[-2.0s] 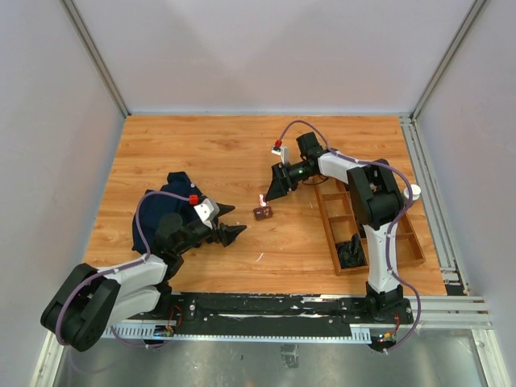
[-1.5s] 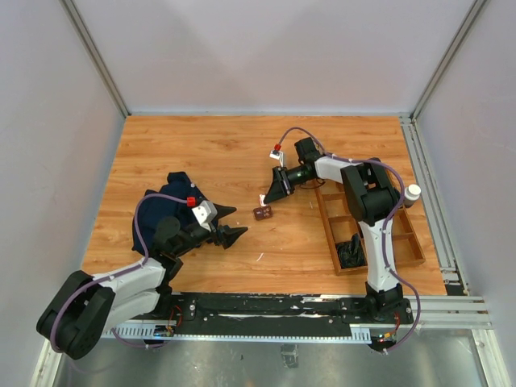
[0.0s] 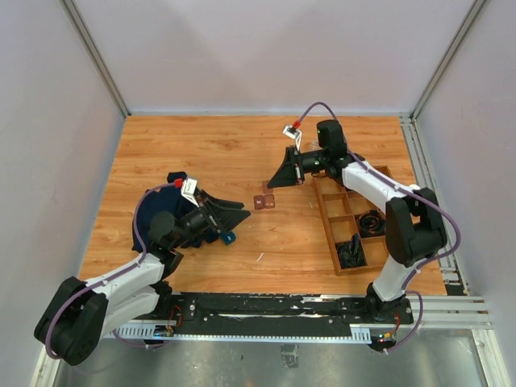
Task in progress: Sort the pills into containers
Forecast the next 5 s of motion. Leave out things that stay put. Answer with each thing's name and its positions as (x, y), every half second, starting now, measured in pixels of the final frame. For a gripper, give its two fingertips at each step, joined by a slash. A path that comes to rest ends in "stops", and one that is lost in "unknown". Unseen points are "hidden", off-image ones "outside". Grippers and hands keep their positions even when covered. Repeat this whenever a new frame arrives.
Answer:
small brown pill box: (264, 199) (266, 205) (265, 205) (265, 206) (265, 208) (265, 211) stops
robot's left gripper: (243, 204)/(249, 211) (251, 212)/(255, 213) (259, 211)/(261, 211) (259, 210)/(261, 210) (259, 210)/(261, 210) (259, 211)/(260, 212) (260, 214)/(261, 215) (262, 217)/(264, 218) (262, 216)/(264, 217) stops
robot's right gripper: (268, 185)/(268, 185) (269, 190)/(269, 190) (269, 190)/(269, 190) (268, 192)/(268, 191) (268, 196)/(267, 194) (274, 203)/(271, 196) (274, 200)/(274, 199) (274, 198)/(274, 198) (274, 213)/(274, 212) (275, 218)/(276, 209) (273, 219)/(277, 202)

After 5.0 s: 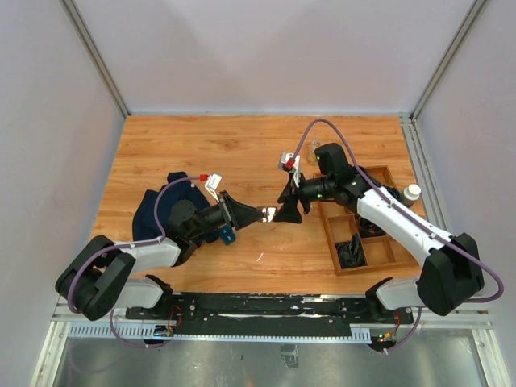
robot's left gripper: (262, 212)/(264, 214) (262, 211)/(263, 213) (262, 212)/(263, 214) (263, 212)/(263, 214) (263, 218)/(265, 218) (267, 210)/(270, 209) (259, 209)/(268, 207) (241, 191)/(254, 193) (209, 163)/(230, 175) (202, 162)/(223, 178) (201, 171)/(222, 187)
robot's right gripper: (274, 219)/(277, 202) (268, 220)/(269, 209) (267, 218)/(267, 214) (271, 218)/(271, 204) (289, 203)/(296, 186) (290, 203)/(297, 185) (290, 203)/(297, 185) (292, 204)/(299, 185) (323, 178)/(342, 149) (344, 171)/(371, 138) (351, 168)/(382, 141)

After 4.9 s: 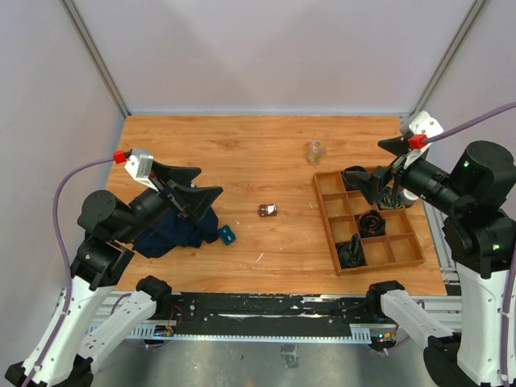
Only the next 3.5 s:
robot's left gripper: (201, 169)/(222, 185) (201, 176)/(222, 192) (208, 176)/(227, 193) (209, 175)/(227, 192) (212, 174)/(230, 190) stops
robot's right gripper: (348, 170)/(378, 141) (353, 165)/(385, 140) (355, 163)/(387, 139) stops

